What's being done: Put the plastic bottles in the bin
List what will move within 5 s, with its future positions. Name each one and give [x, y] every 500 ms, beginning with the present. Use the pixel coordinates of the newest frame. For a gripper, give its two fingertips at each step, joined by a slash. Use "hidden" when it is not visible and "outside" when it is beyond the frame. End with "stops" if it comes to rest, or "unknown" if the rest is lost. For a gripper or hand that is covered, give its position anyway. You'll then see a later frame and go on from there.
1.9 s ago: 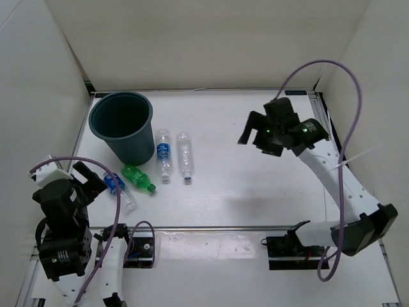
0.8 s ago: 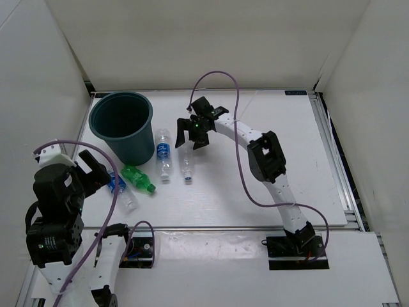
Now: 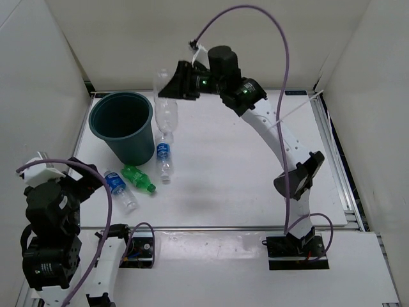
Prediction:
clear unlabeled bottle: [166, 104] [148, 93] [128, 114] [120, 123] [120, 124] [118, 125] [116, 127] [118, 125] hidden [117, 127] [117, 127]
bottle with wide blue label: [119, 190] [119, 190] [119, 190] [119, 190] [119, 190] [118, 191] [98, 180] [66, 120] [102, 114] [130, 117] [132, 117]
robot's left gripper: [66, 181]/[92, 164] [74, 169]/[101, 154] [74, 162]/[101, 148] [92, 183]/[108, 162] [108, 195]/[118, 173] [116, 209]/[125, 189] [109, 192]/[112, 177] [72, 133]/[77, 117] [105, 118]/[124, 103] [81, 116]/[103, 99] [69, 167]/[91, 146]
robot's right gripper: [160, 95]/[168, 96] [142, 80]/[150, 79] [126, 88]/[144, 83] [151, 81]/[173, 74] [181, 112]/[203, 101] [205, 105]/[227, 97] [205, 106]/[227, 98] [204, 108]/[226, 99] [202, 114]/[222, 106] [196, 115]/[213, 119] [167, 146]/[179, 154]

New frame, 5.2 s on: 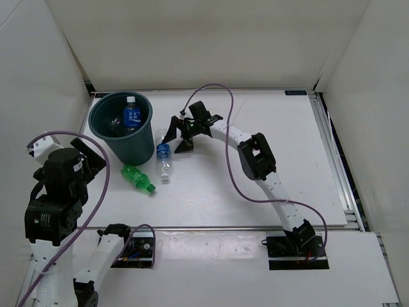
bottle with wide blue label: [132, 117] [131, 117] [131, 117] [129, 117] [120, 118] [120, 118] [120, 118] [120, 118] [120, 118] [120, 118] hidden
bottle with narrow blue label: [164, 155] [165, 160] [177, 135] [144, 86] [131, 104] [135, 102] [135, 102] [135, 102] [135, 102] [135, 103] [131, 106]
green bottle: [138, 178] [138, 178] [138, 178] [138, 178] [138, 178] [138, 178] [138, 180] [136, 184] [98, 129] [101, 117] hidden
robot's left gripper: [71, 173]/[94, 153] [83, 181]/[105, 161] [98, 194]/[112, 172] [107, 191]/[125, 172] [113, 193]/[131, 175] [126, 192]/[138, 172] [131, 185]/[143, 167] [135, 193]/[143, 179] [91, 142]/[100, 125] [93, 129]/[105, 116] [91, 124]/[109, 106]
robot's right gripper: [162, 144]/[174, 152] [159, 150]/[165, 155] [176, 125]/[184, 128] [135, 87]/[144, 82] [127, 111]/[144, 98] [177, 85]/[202, 70] [196, 124]/[219, 110] [206, 116]/[231, 104] [208, 119]/[232, 107] [207, 124]/[230, 112] [216, 127]/[240, 116]

